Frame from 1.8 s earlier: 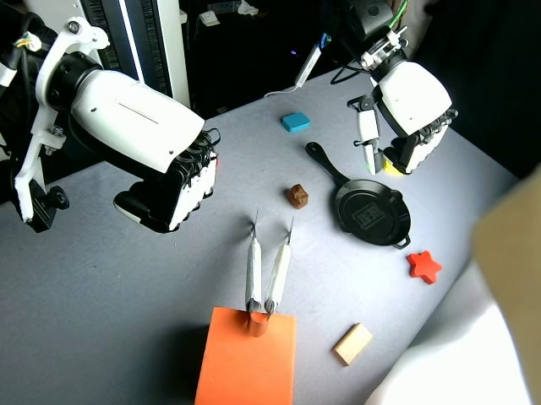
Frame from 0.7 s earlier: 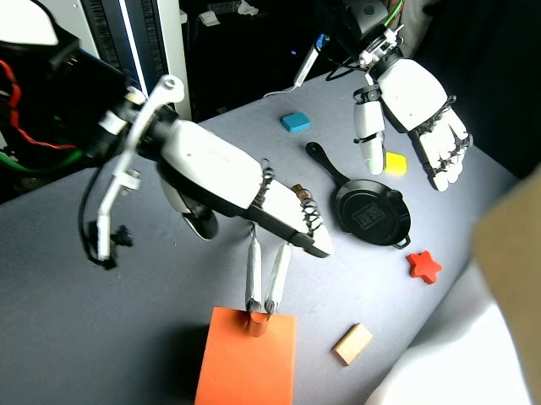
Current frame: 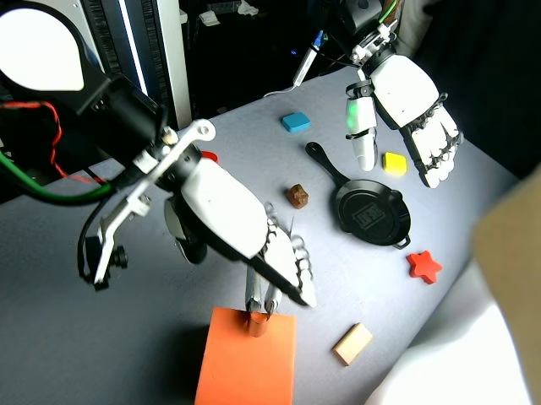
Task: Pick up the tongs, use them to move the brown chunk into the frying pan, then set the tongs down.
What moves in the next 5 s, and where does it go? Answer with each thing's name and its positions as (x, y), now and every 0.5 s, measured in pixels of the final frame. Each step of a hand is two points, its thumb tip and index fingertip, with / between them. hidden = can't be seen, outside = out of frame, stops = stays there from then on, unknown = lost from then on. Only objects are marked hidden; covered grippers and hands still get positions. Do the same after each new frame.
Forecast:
metal tongs: (267, 268) (267, 268) (267, 268) (266, 268) (265, 268) (265, 268) (262, 266) (260, 264) (259, 259) (263, 239) (258, 220)
orange box: (247, 360) (247, 360) (247, 360) (246, 361) (246, 361) (246, 361) (244, 361) (242, 361) (239, 361) (235, 358) (235, 357)
left robot hand: (196, 257)/(302, 289) (204, 261)/(305, 296) (212, 265)/(307, 303) (218, 270)/(311, 308) (222, 274)/(314, 310) (223, 275)/(313, 308) (225, 276)/(304, 307) (228, 277)/(295, 305) (232, 277)/(288, 305) (235, 269)/(277, 300) (233, 254)/(263, 286)

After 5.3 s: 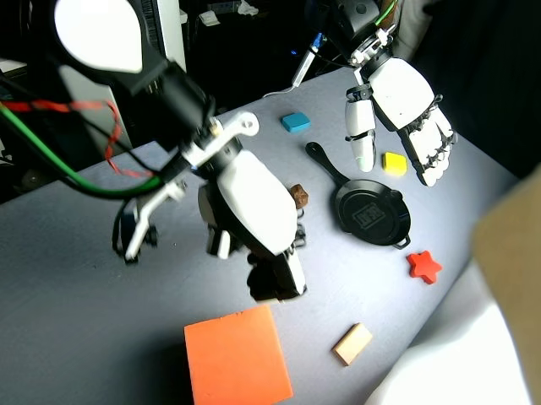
metal tongs: (252, 213) (258, 189) (266, 181) (270, 179) (269, 184) (268, 188) (267, 191) (269, 194) (270, 197) (270, 199) (265, 202)
left robot hand: (231, 246)/(257, 280) (241, 216)/(253, 247) (250, 207)/(257, 230) (255, 206)/(264, 227) (253, 211)/(263, 233) (251, 214)/(262, 237) (251, 217)/(261, 239) (252, 219)/(263, 242) (254, 222)/(265, 244) (253, 225)/(259, 243) (247, 227)/(245, 239)

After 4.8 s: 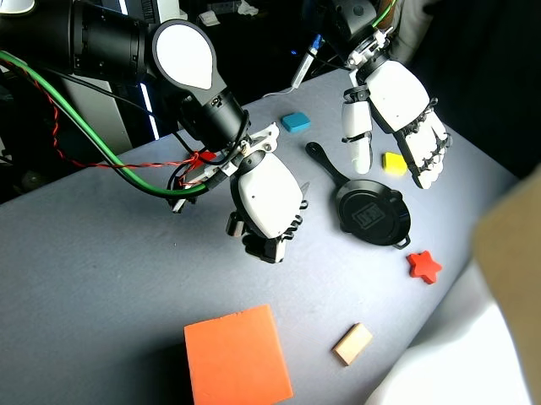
metal tongs: (267, 200) (261, 205) (265, 200) (263, 203) (262, 204) (263, 203) (267, 199) (286, 200) (311, 203) (335, 205) (342, 206)
left robot hand: (250, 226)/(249, 240) (242, 228)/(239, 238) (245, 223)/(240, 232) (241, 225)/(237, 235) (239, 227)/(236, 237) (239, 224)/(234, 233) (238, 217)/(228, 224) (260, 219)/(249, 227) (287, 225)/(277, 233) (314, 230)/(304, 239) (322, 231)/(314, 240)
right robot hand: (362, 172)/(423, 187) (363, 172)/(424, 187) (363, 172)/(425, 187) (363, 172)/(425, 187) (363, 172)/(425, 187) (362, 171)/(423, 186) (362, 171)/(423, 186) (367, 172)/(430, 186) (374, 173)/(438, 186) (381, 174)/(445, 186) (390, 174)/(455, 185)

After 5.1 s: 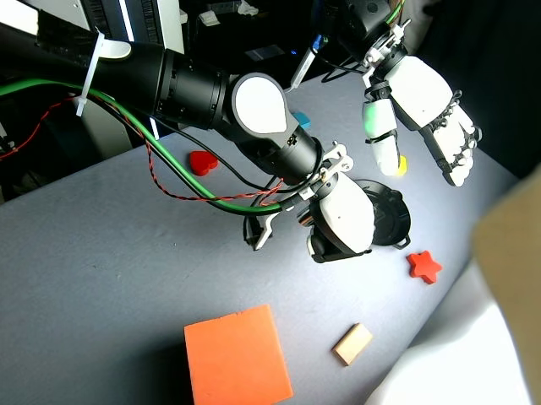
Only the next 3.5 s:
metal tongs: (342, 207) (342, 208) (318, 202) (270, 203) (267, 222) (287, 245) (290, 250) (299, 264)
left robot hand: (323, 231)/(315, 240) (325, 232)/(330, 255) (302, 226)/(312, 251) (256, 230)/(273, 259) (249, 235)/(273, 260) (256, 240)/(305, 270) (252, 238)/(298, 269) (237, 240)/(270, 272)
right robot hand: (391, 174)/(456, 185) (387, 175)/(454, 186) (386, 175)/(452, 187) (382, 175)/(446, 188) (349, 178)/(408, 199) (335, 178)/(399, 203) (324, 172)/(386, 198) (320, 173)/(377, 202)

